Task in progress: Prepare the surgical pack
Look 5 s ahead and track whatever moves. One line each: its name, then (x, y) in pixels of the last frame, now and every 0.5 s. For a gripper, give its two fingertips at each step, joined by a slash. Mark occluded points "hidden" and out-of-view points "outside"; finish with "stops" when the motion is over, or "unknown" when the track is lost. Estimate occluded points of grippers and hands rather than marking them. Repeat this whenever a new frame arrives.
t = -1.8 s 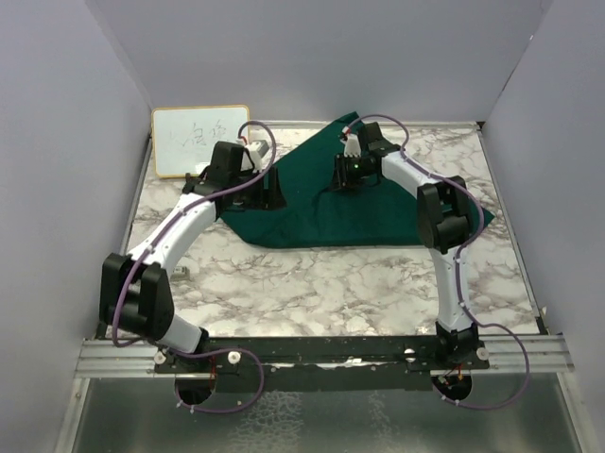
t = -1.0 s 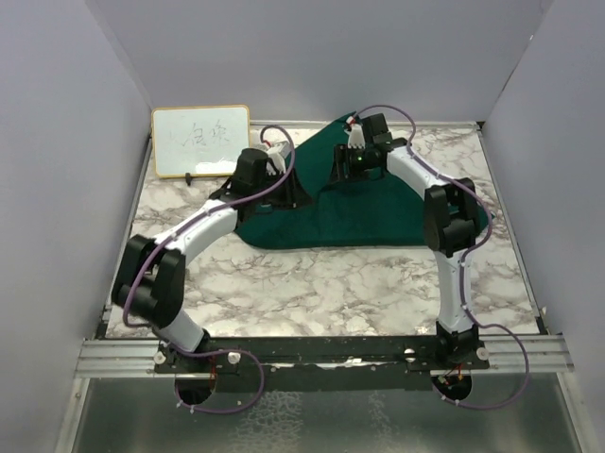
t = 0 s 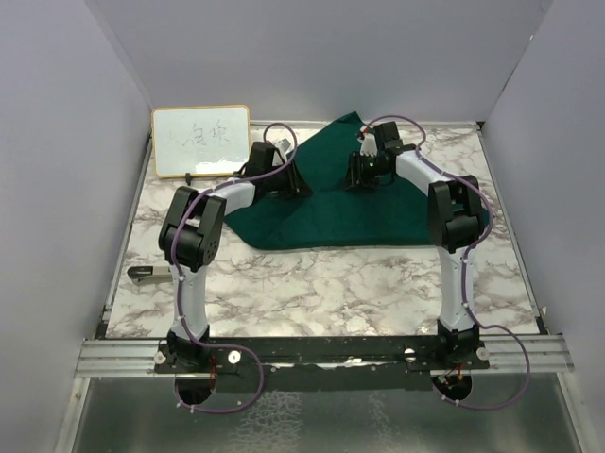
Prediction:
dark green surgical drape: (354, 195) (354, 195) (354, 195) (354, 195) (354, 195) (354, 195) (354, 195) (353, 195) (352, 194) (356, 193) (371, 193)
robot's left gripper: (307, 193)/(312, 192) (302, 194)/(308, 193) (294, 226)/(297, 226) (289, 237)/(292, 237) (267, 239)/(270, 238) (224, 226)/(239, 217) (209, 207)/(222, 200) (211, 212)/(224, 206) (219, 208)/(220, 208) (244, 162)/(245, 162) (317, 150)/(317, 150)

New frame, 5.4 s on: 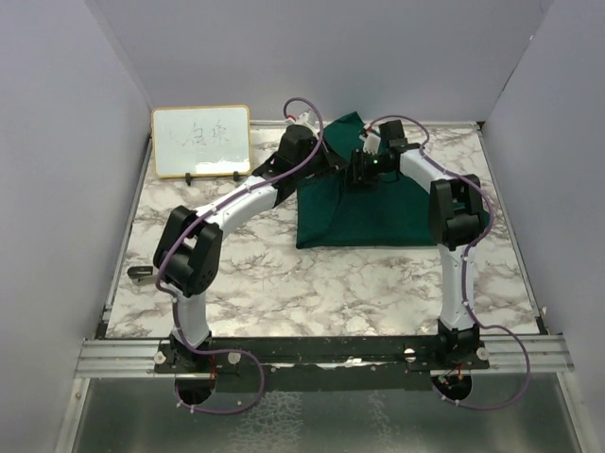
robot's left gripper: (346, 161)/(346, 161) (366, 165)/(366, 165) (378, 180)/(378, 180) (375, 178)/(375, 178) (373, 188)/(373, 188) (359, 182)/(379, 179) (313, 156)/(320, 153) (319, 160)/(322, 158) (315, 165)/(317, 163) (311, 151)/(315, 149) (306, 157)/(309, 156)
robot's right gripper: (340, 186)/(348, 188) (373, 158)/(381, 161) (385, 165)/(393, 169) (368, 179)/(374, 181) (360, 186)/(364, 188) (364, 158)/(370, 160) (358, 181)/(363, 183) (352, 190)/(356, 191) (361, 201)/(365, 202) (362, 189)/(367, 190) (311, 202)/(315, 202)

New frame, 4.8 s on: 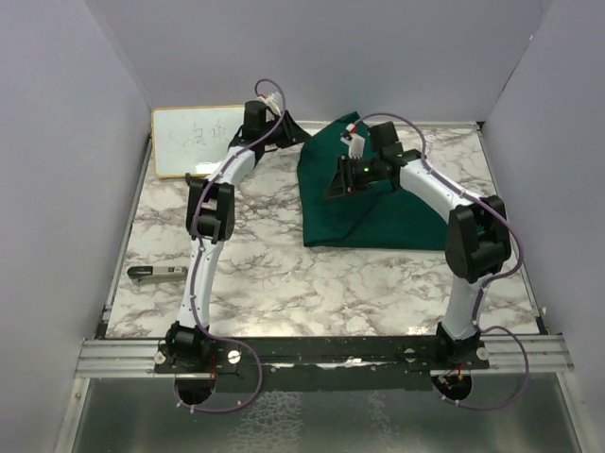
robot's left gripper: (306, 138)/(309, 136) (304, 154)/(308, 152) (291, 129)/(305, 129) (305, 150)/(317, 151) (292, 151)/(302, 153) (290, 144)/(305, 145) (291, 139)/(304, 139) (291, 146)/(304, 147) (290, 146)/(305, 148) (293, 147)/(309, 151) (289, 148)/(297, 150)
robot's right gripper: (326, 196)/(330, 196) (310, 207)/(314, 207) (330, 180)/(334, 182) (332, 180)/(337, 181) (333, 186)/(338, 187) (347, 186)/(358, 188) (370, 183)/(382, 186) (367, 185)/(379, 189) (370, 185)/(373, 186) (371, 187)/(373, 187) (378, 185)/(379, 185)

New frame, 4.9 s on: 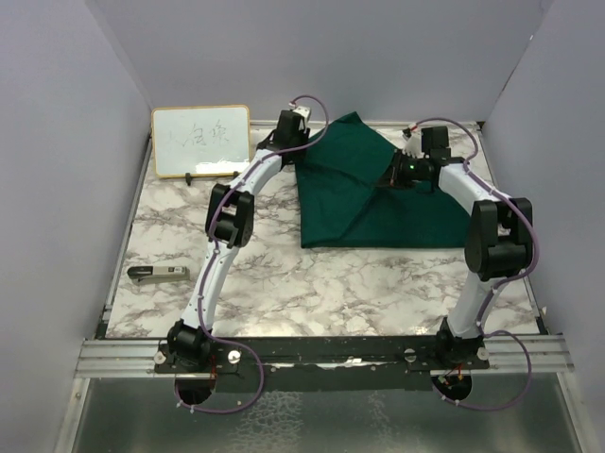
robot's left gripper: (290, 149)/(298, 151) (285, 147)/(293, 149) (281, 127)/(301, 129) (288, 152)/(306, 152) (313, 210)/(318, 210) (324, 232)/(326, 231) (324, 230)/(329, 230) (319, 207)/(334, 210) (304, 212)/(321, 220) stops
robot's right gripper: (377, 185)/(378, 185) (380, 185)/(381, 185) (380, 188)/(381, 188) (382, 190)/(385, 190) (373, 182)/(384, 184) (342, 217)/(347, 219) (381, 201)/(388, 206) (471, 203)/(483, 218) (488, 212)/(501, 223) (480, 214)/(496, 222) (482, 214)/(483, 214)

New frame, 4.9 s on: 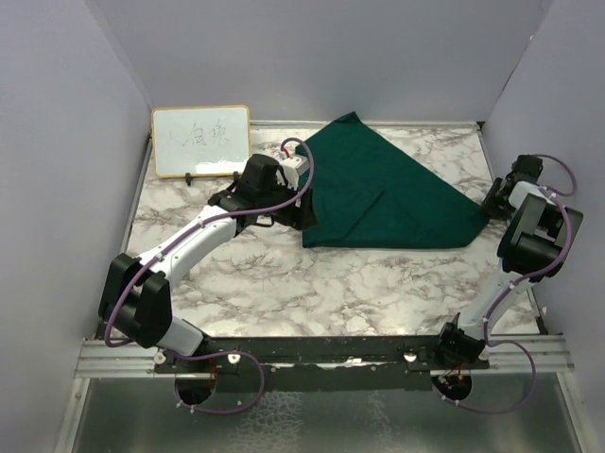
dark green surgical drape: (376, 195) (375, 195) (376, 193) (372, 191) (372, 191) (370, 189) (367, 187) (359, 187) (351, 186) (344, 186) (344, 186)
robot's left gripper: (301, 214)/(318, 222) (300, 214)/(317, 222) (300, 214)/(317, 220) (389, 232)/(389, 232) (407, 239)/(407, 239) (402, 243)/(402, 243) (401, 238)/(402, 239) (342, 200)/(343, 201) (283, 207)/(296, 209) stops
robot's right gripper: (481, 213)/(488, 217) (482, 211)/(483, 212) (477, 190)/(478, 190) (458, 179)/(459, 180) (458, 179)/(458, 180) (456, 170)/(457, 170) (443, 166)/(443, 166) (386, 162)/(386, 162) (323, 176)/(323, 177) (317, 181)/(318, 182) (311, 190)/(311, 190)

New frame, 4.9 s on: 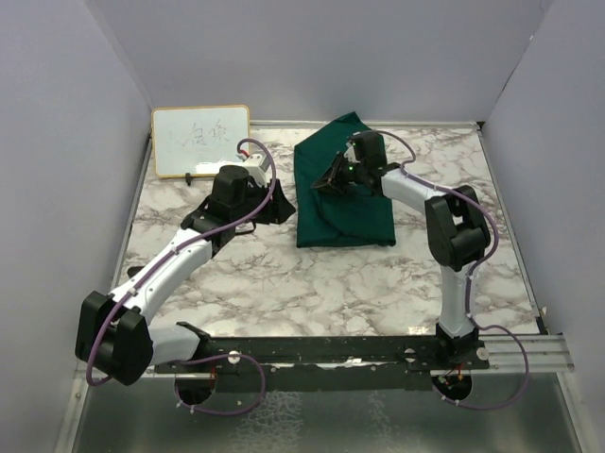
robot's left gripper: (281, 207)/(294, 209) (282, 211)/(296, 213) (296, 196)/(315, 196) (300, 200)/(311, 199) (299, 204)/(308, 202) stops
robot's right gripper: (312, 188)/(313, 188) (301, 183)/(310, 189) (363, 179)/(370, 181) (360, 217)/(362, 218) (361, 233)/(363, 235) (362, 170)/(368, 172) (343, 176)/(346, 178) (341, 183)/(344, 184) (344, 169)/(349, 171) (362, 182)/(367, 185) (367, 181)/(371, 184)

